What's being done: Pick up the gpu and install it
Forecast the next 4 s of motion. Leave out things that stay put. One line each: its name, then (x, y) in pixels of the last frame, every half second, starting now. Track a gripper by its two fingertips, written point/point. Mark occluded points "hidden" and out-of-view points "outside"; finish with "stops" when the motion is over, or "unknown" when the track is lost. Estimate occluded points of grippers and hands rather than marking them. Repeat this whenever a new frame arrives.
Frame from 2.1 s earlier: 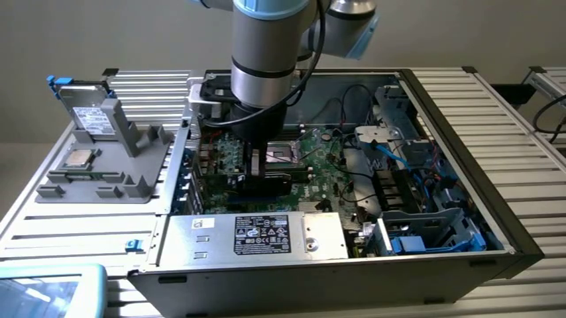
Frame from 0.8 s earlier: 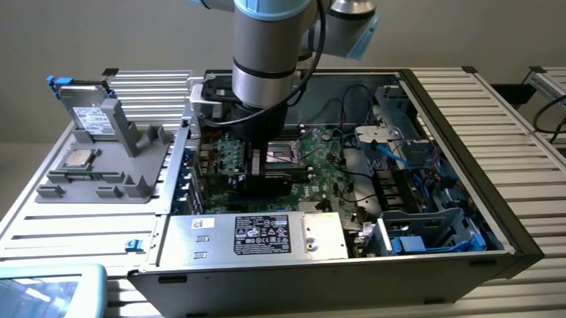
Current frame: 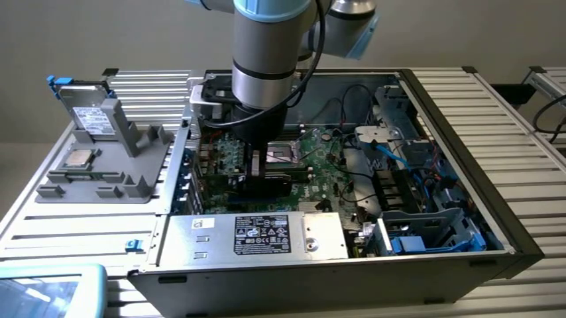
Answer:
gripper: (252, 179)/(251, 187) (252, 179)/(251, 187) (252, 179)/(251, 187) (252, 179)/(251, 187) (252, 180)/(251, 187) (252, 180)/(251, 187) (252, 178)/(252, 189) (252, 173)/(251, 192) (251, 166)/(251, 186)

